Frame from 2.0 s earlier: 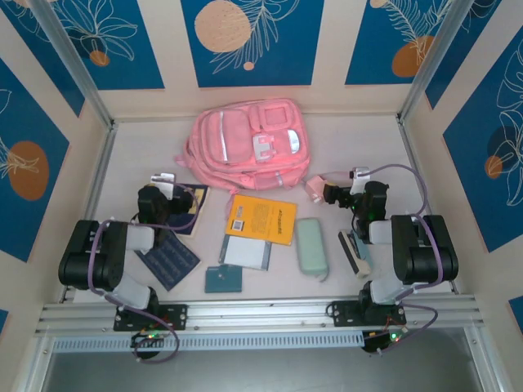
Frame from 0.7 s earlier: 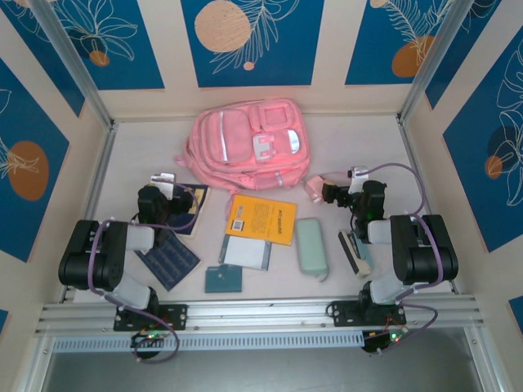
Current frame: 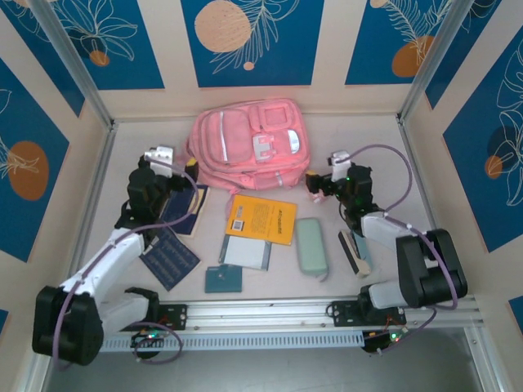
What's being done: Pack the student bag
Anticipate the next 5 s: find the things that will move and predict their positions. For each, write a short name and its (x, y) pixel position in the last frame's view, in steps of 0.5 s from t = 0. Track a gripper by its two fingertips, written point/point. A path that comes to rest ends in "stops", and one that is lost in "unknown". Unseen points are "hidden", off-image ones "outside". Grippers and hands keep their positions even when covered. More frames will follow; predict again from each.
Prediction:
pink backpack: (248, 145) (248, 145) (248, 145) (248, 145) (246, 145) (252, 144) (270, 139) (268, 149) (253, 168) (247, 176) (247, 175)
robot's left gripper: (160, 155)/(191, 160) (165, 170)/(196, 170) (181, 208)/(209, 202) (181, 199)/(209, 192) (179, 198)/(206, 190) (183, 201)/(208, 192) (183, 202)/(207, 192) (192, 197)/(211, 192) (221, 210)/(235, 212) (211, 209)/(226, 212) (209, 215)/(223, 217)
robot's right gripper: (311, 172)/(337, 164) (258, 143)/(288, 126) (249, 146)/(276, 145) (242, 143)/(259, 145) (243, 148)/(253, 151) (247, 151)/(247, 151) (274, 126)/(274, 126) (278, 122)/(278, 122) (248, 158)/(248, 158) (238, 163)/(267, 162) (292, 189)/(323, 183)

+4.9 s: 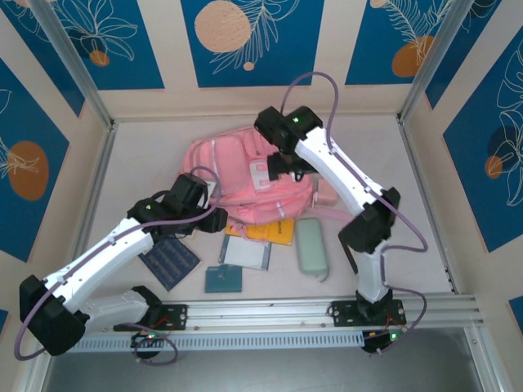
pink backpack: (248, 176) (245, 175) (244, 175) (244, 175) (244, 174) (244, 173) (244, 173) (245, 172) (248, 170) (252, 169) (262, 174)
robot's left gripper: (208, 215)/(223, 218) (207, 220)/(221, 223) (220, 223)/(230, 226) (229, 225)/(240, 230) (234, 226)/(235, 226) (235, 217)/(235, 217) (238, 219)/(238, 219) (241, 218)/(241, 218) (241, 218)/(241, 218) (235, 219)/(235, 219) (227, 221)/(227, 221)
robot's right gripper: (282, 175)/(313, 169) (282, 194)/(291, 194) (266, 195)/(270, 195) (271, 194)/(275, 194) (270, 196)/(274, 197) (270, 195)/(277, 197) (276, 192)/(291, 201) (273, 200)/(287, 217) (279, 205)/(279, 205) (292, 196)/(293, 197) (304, 185)/(311, 193)

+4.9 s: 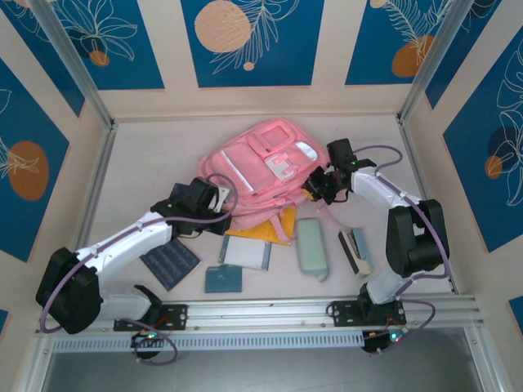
pink backpack: (261, 174) (265, 175) (268, 175) (267, 176) (269, 176) (272, 176) (275, 176) stops
mint green pencil case: (311, 247) (312, 247) (314, 247) (316, 247) (318, 247) stops
yellow book: (261, 219) (264, 220) (268, 224) (270, 226) (273, 228) (275, 230) stops
robot's left gripper: (228, 222)/(228, 222) (238, 222)/(238, 222) (258, 220)/(258, 220) (264, 222)/(264, 222) (257, 220)/(257, 220) (245, 217)/(245, 217) (268, 217)/(268, 217) (283, 217)/(283, 217) (285, 218)/(285, 218) (277, 220)/(277, 220) (256, 222)/(256, 222)
robot's right gripper: (304, 191)/(305, 192) (306, 175)/(323, 190) (295, 200)/(309, 219) (289, 203)/(292, 207) (295, 203)/(295, 204) (305, 192)/(305, 193) (309, 179)/(320, 191) (306, 195)/(314, 208) (292, 206)/(297, 213) (296, 209)/(296, 209) (304, 205)/(304, 205)

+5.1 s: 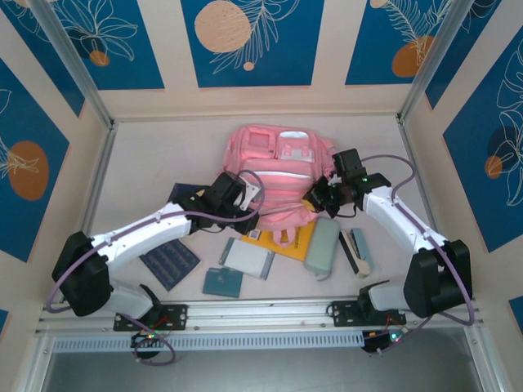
pink backpack: (278, 176) (285, 180) (286, 182) (286, 182) (286, 183) (286, 184) (286, 183) (286, 182) (286, 181) (288, 179) (290, 177)
robot's left gripper: (255, 221)/(255, 221) (278, 221)/(278, 221) (296, 224)/(296, 224) (297, 227)/(297, 227) (296, 229)/(296, 229) (297, 232)/(297, 232) (297, 231)/(297, 231) (294, 232)/(294, 232) (275, 227)/(275, 227) (259, 218)/(259, 218) (249, 207)/(249, 207)
robot's right gripper: (304, 201)/(305, 202) (313, 183)/(321, 195) (314, 198)/(320, 208) (308, 207)/(314, 217) (305, 210)/(313, 222) (307, 213)/(314, 225) (303, 218)/(311, 231) (304, 224)/(304, 224) (311, 218)/(311, 218) (320, 211)/(320, 211) (322, 208)/(322, 208)

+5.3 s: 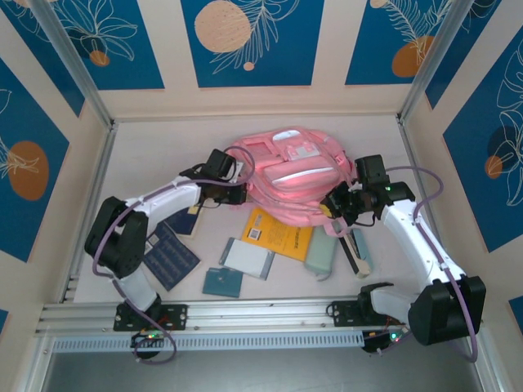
pink backpack: (291, 176) (286, 172) (269, 167) (253, 166) (252, 167) (251, 167) (247, 166) (237, 166) (227, 166) (218, 174) (211, 196)
robot's left gripper: (243, 197)/(243, 197) (224, 182)/(236, 182) (204, 184)/(218, 185) (205, 184)/(219, 186) (240, 185)/(255, 193) (251, 175)/(270, 194) (262, 181)/(266, 185) (245, 148)/(245, 148) (210, 119)/(210, 119) (198, 132)/(198, 132) (194, 153)/(194, 153)
robot's right gripper: (322, 207)/(322, 207) (318, 206)/(318, 206) (281, 186)/(281, 186) (263, 187)/(276, 192) (303, 180)/(322, 186) (326, 196)/(343, 205) (325, 200)/(340, 209) (322, 200)/(335, 210) (316, 213)/(333, 222) (311, 226)/(338, 240) (312, 236)/(339, 250)

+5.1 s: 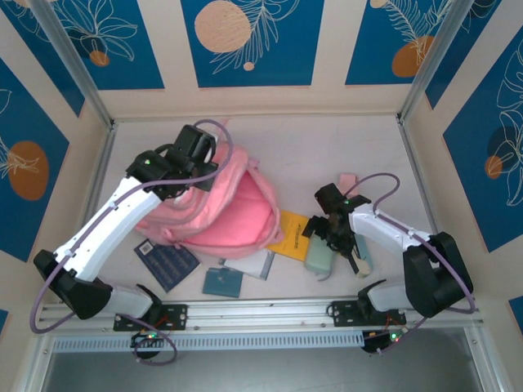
pink backpack: (209, 200) (212, 207) (210, 199) (228, 192) (248, 191) (248, 184) (246, 186) (245, 191) (244, 196) stops
mint green pencil case: (322, 247) (324, 244) (310, 208) (268, 199) hidden hidden hidden hidden hidden hidden hidden
robot's left gripper: (203, 168)/(203, 168) (219, 176)/(219, 176) (205, 166)/(205, 166) (214, 159)/(214, 159) (229, 148)/(229, 148) (227, 143)/(227, 143) (233, 152)/(233, 152) (237, 158)/(237, 158) stops
robot's right gripper: (310, 237)/(337, 251) (316, 238)/(333, 246) (299, 203)/(313, 210) (256, 194)/(267, 200) (231, 175)/(249, 188) (233, 174)/(252, 185) (278, 182)/(291, 181) (340, 217)/(360, 230) (340, 236)/(355, 246) (340, 236)/(347, 241) (340, 236)/(343, 238)

